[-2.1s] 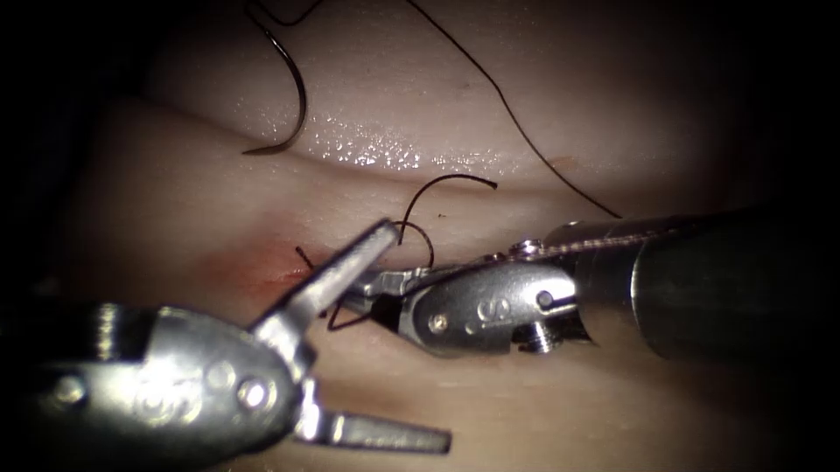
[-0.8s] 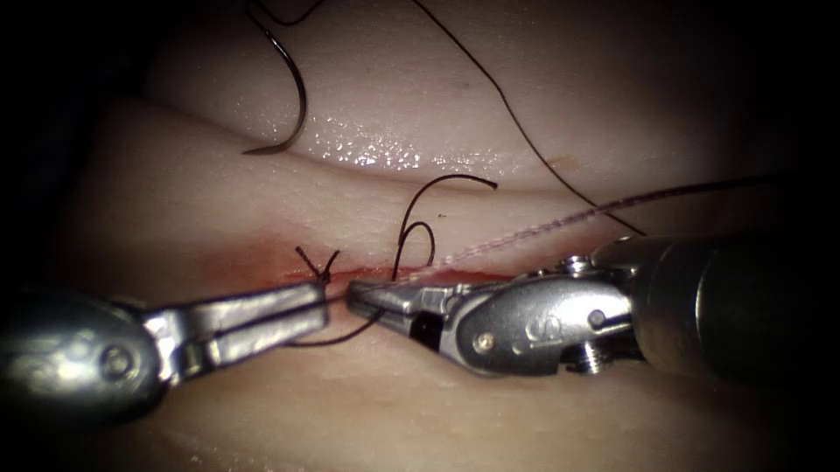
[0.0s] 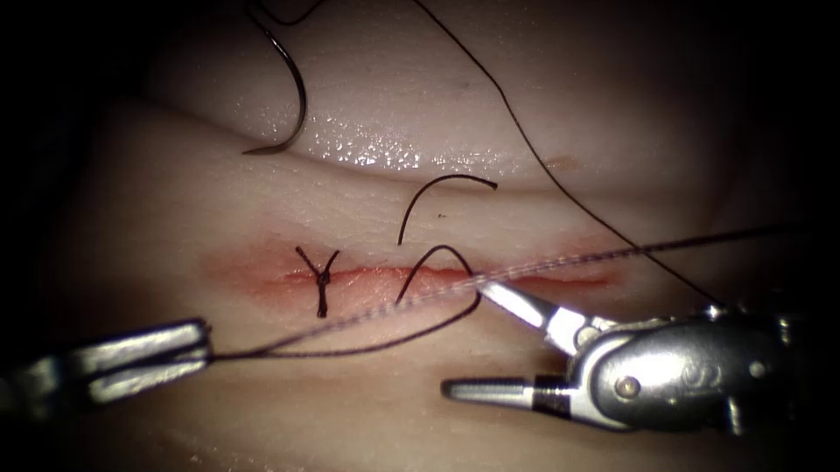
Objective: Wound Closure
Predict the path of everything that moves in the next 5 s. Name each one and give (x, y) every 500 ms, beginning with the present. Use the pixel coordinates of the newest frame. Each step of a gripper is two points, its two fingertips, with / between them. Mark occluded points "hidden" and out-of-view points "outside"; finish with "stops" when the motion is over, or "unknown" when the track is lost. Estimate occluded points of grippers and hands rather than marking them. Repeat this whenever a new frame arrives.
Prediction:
black suture thread: (470, 256) (462, 260) (454, 258) (460, 237) (475, 204) (490, 171) (495, 165) (494, 178) (492, 194) (488, 206) (480, 210)
left gripper: (205, 329)/(210, 353) (181, 346)/(186, 371) (193, 350)/(198, 375) (239, 298)/(242, 321) (306, 209)/(309, 230) (373, 121)/(375, 139) (379, 118)/(380, 135) (343, 174)/(343, 190) (331, 211)/(332, 228) (346, 245)/(347, 261) (378, 264)/(378, 282)
right gripper: (480, 283)/(442, 388) (484, 244)/(454, 359) (392, 220)/(384, 265) (344, 229)/(344, 245) (323, 260)/(323, 276) (303, 291)/(303, 306) (309, 271)/(308, 287) (331, 218)/(329, 235) (345, 201)/(342, 218) (345, 176)/(335, 215) (339, 144)/(310, 236)

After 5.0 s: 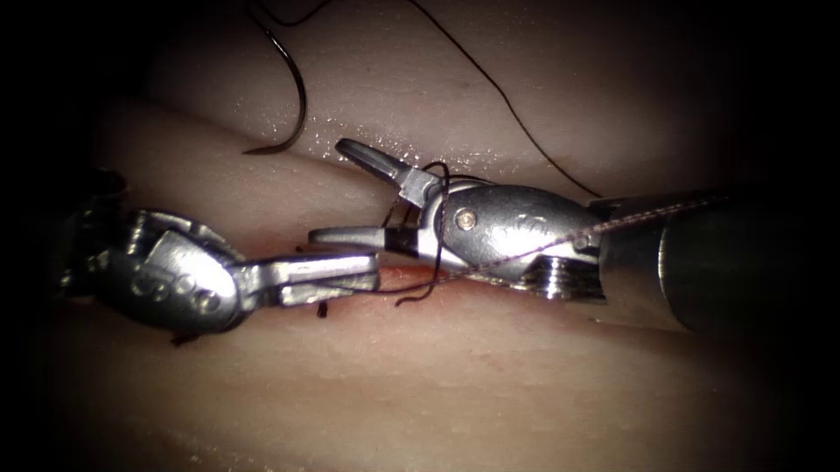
black suture thread: (480, 210) (486, 194) (486, 160) (494, 165) (498, 173) (496, 180) (496, 199) (496, 216) (494, 224) (489, 234) (495, 236)
left gripper: (378, 264)/(378, 282) (420, 214)/(419, 237) (444, 138)/(442, 157) (429, 138)/(426, 156) (392, 153)/(389, 170) (348, 167)/(346, 184) (331, 200)/(329, 218) (332, 231)/(329, 248) (346, 249)/(343, 266) (361, 273)/(356, 289) (391, 296)/(388, 313)
right gripper: (339, 144)/(310, 236) (314, 184)/(297, 270) (293, 218)/(290, 313) (297, 231)/(301, 330) (316, 233)/(318, 309) (329, 240)/(332, 295) (325, 228)/(333, 308) (332, 216)/(340, 309) (335, 208)/(344, 299) (337, 205)/(352, 289) (347, 186)/(355, 270)

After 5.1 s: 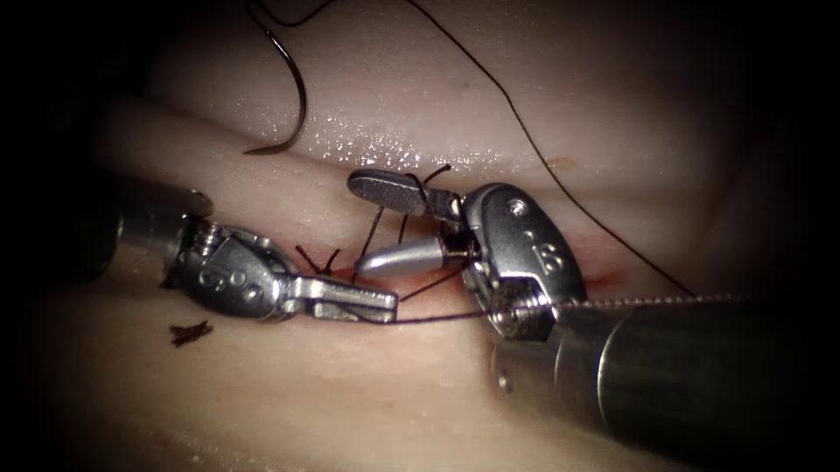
black suture thread: (496, 236) (499, 246) (505, 248) (508, 229) (504, 217) (503, 201) (502, 185) (489, 153) (468, 140) (449, 150) (449, 146)
left gripper: (398, 300)/(395, 317) (411, 326)/(409, 346) (425, 316)/(425, 335) (437, 280)/(437, 298) (437, 258)/(437, 274) (421, 224)/(421, 241) (406, 190)/(406, 207) (397, 115)/(397, 132) (417, 49)/(417, 62) outside outside
right gripper: (349, 181)/(356, 266) (369, 176)/(352, 256) (392, 198)/(364, 269) (422, 195)/(390, 250) (429, 188)/(399, 235) (420, 191)/(398, 225) (411, 195)/(398, 215) (402, 208)/(393, 220) (386, 255)/(377, 268) (387, 304)/(378, 317) (392, 309)/(383, 322)

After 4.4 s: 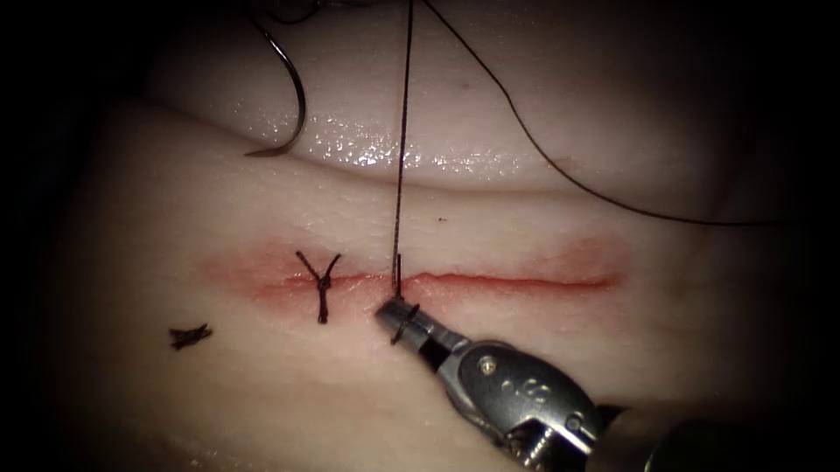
black suture thread: (449, 151) (449, 147) (449, 142) (449, 144) (447, 149) (442, 164) (437, 177) (430, 175) (423, 174) (417, 170) (420, 158)
left gripper: outside outside outside outside outside outside outside outside outside (295, 207)/(296, 226) (301, 170)/(303, 189)
right gripper: (386, 303)/(377, 316) (391, 308)/(382, 321) (397, 314)/(387, 327) (397, 326)/(387, 339) (385, 348)/(368, 373) (376, 346)/(343, 402) (380, 275)/(340, 353) (344, 208)/(317, 263) (307, 141)/(293, 173) (286, 88)/(282, 102) (317, 110)/(314, 126)

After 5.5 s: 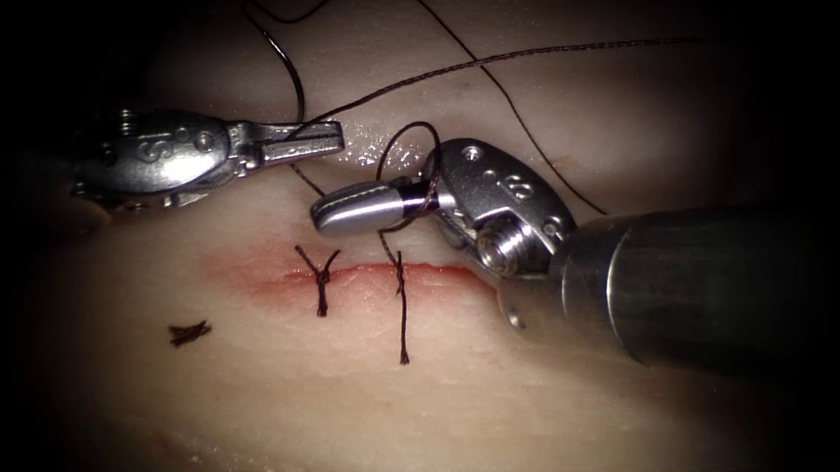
black suture thread: (430, 151) (433, 164) (436, 170) (436, 171) (436, 172) (437, 181) (445, 221) (453, 261) (439, 273) (424, 273) (415, 269)
left gripper: (340, 128)/(343, 146) (343, 138)/(345, 155) (340, 152)/(341, 169) (336, 154)/(337, 171) (332, 157)/(334, 174) (332, 182)/(333, 199) (342, 298)/(343, 317) (352, 415)/(354, 435) outside outside outside
right gripper: (312, 210)/(318, 226) (340, 304)/(352, 319) (356, 312)/(420, 366) (365, 329)/(412, 367) (375, 346)/(403, 369) (383, 352)/(396, 362) (383, 313)/(395, 323) (382, 275)/(394, 284) (378, 256)/(390, 266) (372, 247)/(384, 258) (365, 245)/(375, 256)

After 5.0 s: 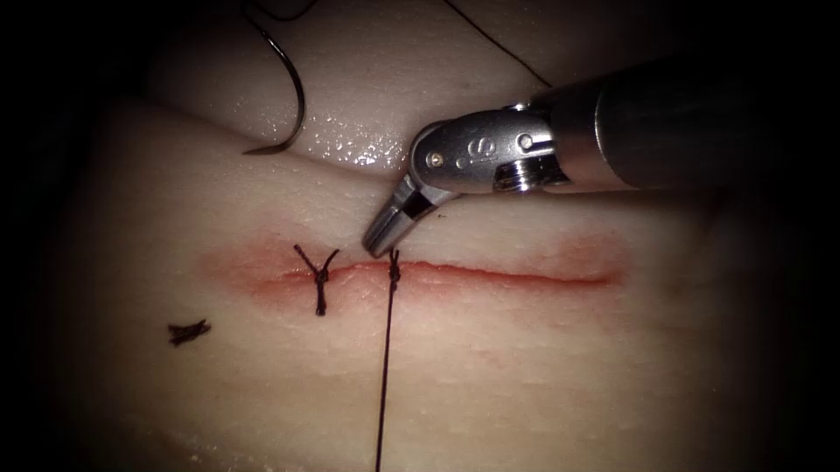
black suture thread: (415, 269) (415, 269) (413, 269) (407, 270) (404, 264) (417, 223) (424, 188) (408, 179) (412, 172) (412, 168) (412, 164)
left gripper: outside outside outside outside outside outside (528, 81)/(523, 108) (525, 45)/(522, 68) (482, 77)/(481, 97) (447, 90)/(447, 109) (419, 100)/(419, 118)
right gripper: (365, 245)/(375, 256) (366, 242)/(376, 253) (366, 211)/(387, 246) (378, 149)/(406, 224) (387, 126)/(393, 202) (327, 191)/(330, 233) (268, 246)/(267, 260) (218, 253)/(215, 269) (212, 250)/(209, 267) (237, 248)/(233, 266) (256, 246)/(252, 265)

